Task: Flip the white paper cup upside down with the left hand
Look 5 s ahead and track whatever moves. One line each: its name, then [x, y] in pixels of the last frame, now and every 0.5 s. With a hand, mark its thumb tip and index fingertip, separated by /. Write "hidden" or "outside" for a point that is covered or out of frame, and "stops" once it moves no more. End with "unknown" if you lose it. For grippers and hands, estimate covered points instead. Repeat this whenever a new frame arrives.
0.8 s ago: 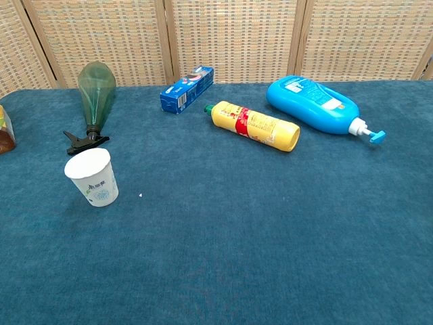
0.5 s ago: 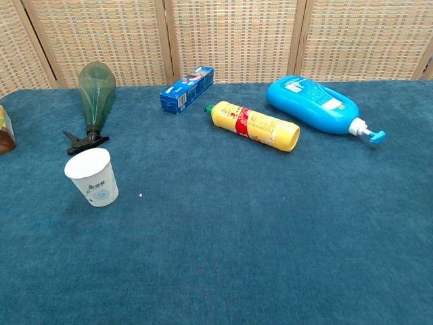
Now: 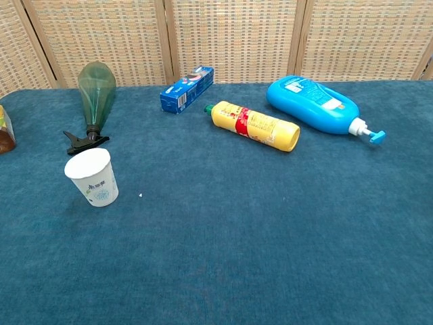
white paper cup: [93, 177] [93, 177] [93, 177] [93, 177] [93, 177] [101, 175] [130, 175] [145, 176] [128, 188] [122, 194] [122, 194]
left robot hand: outside outside [32, 183]/[69, 125] [71, 184]/[102, 134] [78, 186]/[104, 146] [91, 180]/[108, 150] [118, 178]/[131, 149] [133, 182]/[141, 152] [117, 202]/[129, 159] [109, 202]/[125, 153] [118, 203]/[134, 161]

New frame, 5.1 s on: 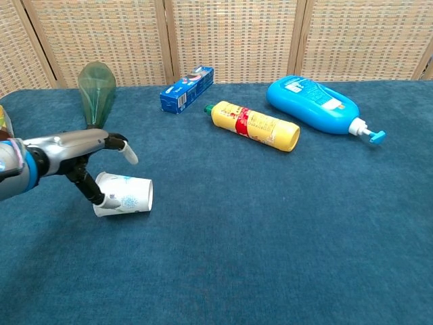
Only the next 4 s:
white paper cup: [122, 194] [122, 194] [124, 193] [136, 181] [149, 179] [150, 190] [139, 197] [131, 197] [131, 197]
left robot hand: [120, 204]/[136, 162] [136, 211]/[151, 171] [138, 208]/[152, 175] [149, 194]/[161, 165] [160, 189]/[171, 158] [156, 198]/[167, 165] [139, 206]/[150, 159] [109, 193]/[123, 119] [76, 165]/[88, 83]

